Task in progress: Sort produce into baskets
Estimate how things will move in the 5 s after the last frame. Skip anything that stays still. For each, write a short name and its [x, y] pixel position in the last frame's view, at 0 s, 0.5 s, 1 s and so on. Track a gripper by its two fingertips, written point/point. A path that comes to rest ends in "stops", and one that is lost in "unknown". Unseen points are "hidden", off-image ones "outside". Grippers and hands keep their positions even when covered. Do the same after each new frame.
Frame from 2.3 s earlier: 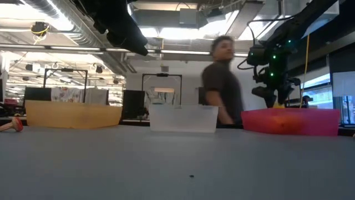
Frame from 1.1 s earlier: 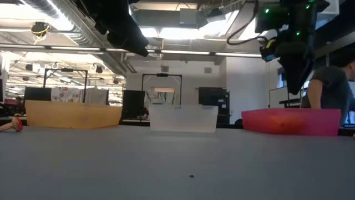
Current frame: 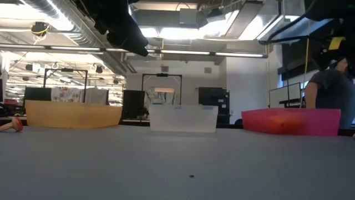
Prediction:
yellow lemon: hidden hidden hidden [317, 81] [310, 87] [308, 101] [308, 116] [307, 123] stops
robot's left gripper: [148, 54]/[147, 45] [147, 55]/[147, 45] [148, 55]/[147, 45] [148, 54]/[147, 45] [148, 55]/[148, 45] [148, 55]/[148, 45] [148, 55]/[147, 46] [149, 51]/[148, 41] [90, 67]/[87, 61] outside outside
robot's right gripper: outside outside outside [333, 82]/[330, 81] [303, 79]/[309, 77] [296, 101]/[303, 98] [305, 112]/[315, 107] [287, 94]/[298, 92] [237, 33]/[242, 49] [226, 21]/[225, 40] [218, 33]/[218, 51]

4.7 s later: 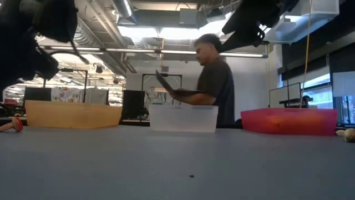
yellow lemon: hidden hidden hidden hidden hidden [74, 47] [136, 6] [171, 1] [197, 12] [221, 26] [245, 40]
robot's left gripper: outside outside outside outside outside [95, 47]/[90, 42] outside outside outside outside [142, 33]/[139, 18]
robot's right gripper: [223, 33]/[222, 50] [219, 34]/[219, 51] [219, 34]/[218, 51] [219, 34]/[218, 51] [219, 34]/[218, 50] [218, 33]/[217, 50] outside/[193, 19] outside/[174, 6] outside [185, 5]/[184, 17] [236, 38]/[238, 41]

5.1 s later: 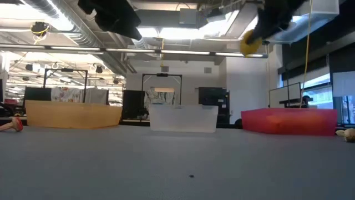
yellow lemon: [250, 43] [265, 69] [279, 94] [291, 116] [292, 122] stops
beige mushroom: [348, 135] [348, 135] [348, 135] [348, 135] [348, 135] [348, 135] [348, 135] [348, 135] [341, 134] [296, 110] [238, 79]
robot's left gripper: [141, 37]/[139, 24] [142, 45]/[142, 33] stops
robot's right gripper: [247, 44]/[250, 46] [277, 72]/[283, 70] [283, 100]/[290, 98] [280, 113]/[289, 111] [275, 97]/[285, 95] [282, 81]/[289, 85] [307, 79]/[311, 86] [351, 123]/[354, 123] [354, 139]/outside [294, 113]/[295, 114] [225, 56]/[226, 58]

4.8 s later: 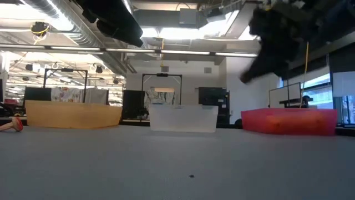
beige mushroom: [245, 77] [228, 82] [211, 87] [199, 91] hidden hidden hidden hidden hidden hidden hidden
long-stemmed red mushroom: [12, 125] [12, 125] [12, 125] [12, 125] [12, 125] [13, 125] [14, 124] [49, 110] [120, 79] [166, 74] [191, 126]
robot's left gripper: [142, 45]/[142, 35] [142, 45]/[142, 35] [143, 44]/[143, 34] [124, 58]/[123, 49] [53, 91]/[59, 92] [17, 114]/[25, 120] [10, 126]/[16, 131] [42, 119]/[43, 120] [139, 71]/[141, 69] [166, 60]/[168, 58] [162, 67]/[168, 63]
robot's right gripper: [245, 77]/[245, 79] [213, 53]/[214, 55] [204, 89]/[206, 89] [197, 86]/[203, 93] [197, 76]/[200, 84] stops

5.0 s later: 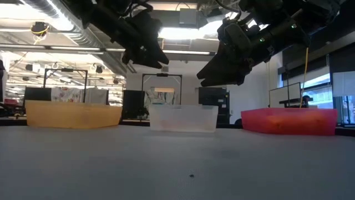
small red mushroom: hidden hidden hidden hidden hidden hidden hidden hidden [85, 109] [124, 100] [162, 81]
robot's left gripper: [162, 67]/[168, 63] [121, 70]/[124, 65] [78, 84]/[74, 82] [30, 91]/[18, 95] [8, 105]/outside outside outside outside [70, 112]/[69, 112] [131, 96]/[131, 96] [167, 75]/[167, 75]

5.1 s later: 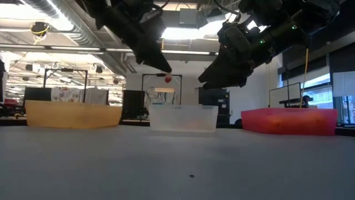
small red mushroom: [168, 77] [175, 124] [179, 126] stops
small brown mushroom: hidden hidden hidden hidden hidden hidden hidden hidden [83, 81] [133, 56] [161, 53]
robot's left gripper: [170, 72]/[171, 71] [162, 69]/[165, 66] [120, 57]/[117, 50] [64, 84]/[56, 82] [35, 108]/[20, 109] outside outside outside [38, 101]/[33, 101] [136, 57]/[136, 56] [163, 50]/[166, 49]

